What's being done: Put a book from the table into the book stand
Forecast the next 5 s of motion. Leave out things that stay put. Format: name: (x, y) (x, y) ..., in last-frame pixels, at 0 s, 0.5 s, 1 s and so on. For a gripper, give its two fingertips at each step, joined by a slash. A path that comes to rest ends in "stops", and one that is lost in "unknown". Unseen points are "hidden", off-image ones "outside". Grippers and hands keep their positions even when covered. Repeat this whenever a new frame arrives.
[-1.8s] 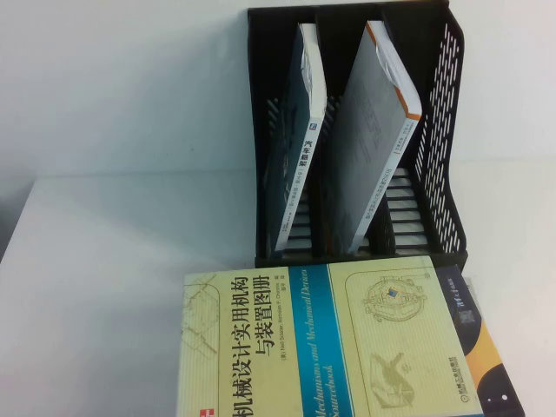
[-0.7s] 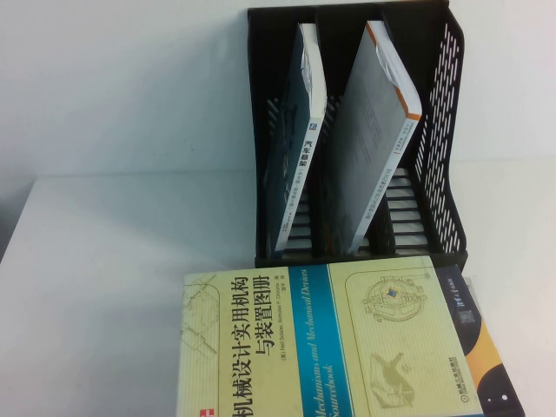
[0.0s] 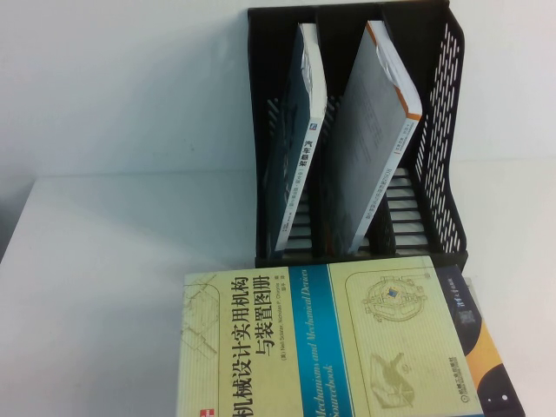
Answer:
yellow and blue hardcover book: (320, 344) (320, 344) (320, 344) (320, 344) (320, 344) (320, 344) (320, 344) (320, 344) (320, 344) (310, 345) (298, 346)
robot's left gripper: outside outside outside outside (74, 295)/(74, 295) (116, 338)/(116, 338) (132, 349)/(132, 349) (107, 358)/(131, 330) (110, 375)/(136, 338) (155, 372)/(167, 332) (185, 391)/(202, 358)
robot's right gripper: outside outside outside outside outside outside (505, 313)/(505, 313) (483, 336)/(483, 336) (464, 340)/(464, 340) (439, 347)/(439, 347) (432, 346)/(432, 346)

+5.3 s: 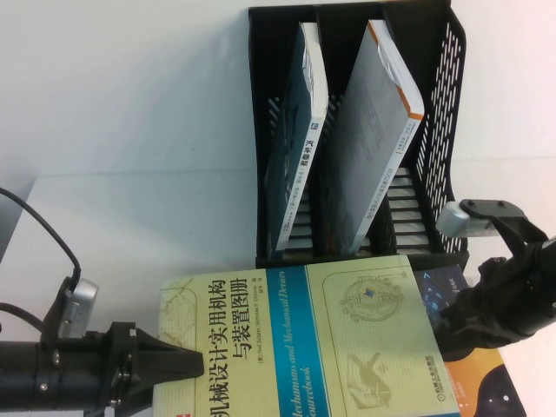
yellow and blue hardcover book: (296, 346) (282, 331) (242, 288) (333, 265) (418, 187) (420, 145) (396, 129) (384, 121) (393, 127) (400, 129) (405, 130)
gray book with orange trim: (368, 137) (368, 137) (368, 137) (368, 137) (368, 137) (367, 137) (347, 136) (335, 136) stops
robot's left gripper: (195, 382)/(204, 365) (186, 347)/(195, 333) (146, 221)/(162, 214) (327, 195)/(352, 198) (395, 53)/(421, 51) (399, 37)/(422, 32) outside outside (376, 22)/(396, 18) (379, 24)/(399, 21) (331, 6)/(355, 7)
robot's right gripper: (435, 346)/(435, 346) (483, 282)/(483, 282) (499, 280)/(499, 280) outside outside outside outside outside outside outside outside

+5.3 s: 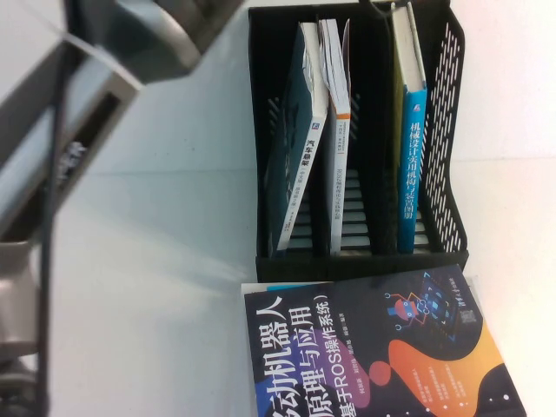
robot's left gripper: outside outside outside (135, 82)/(135, 82) (99, 223)/(99, 223) outside outside outside outside stops

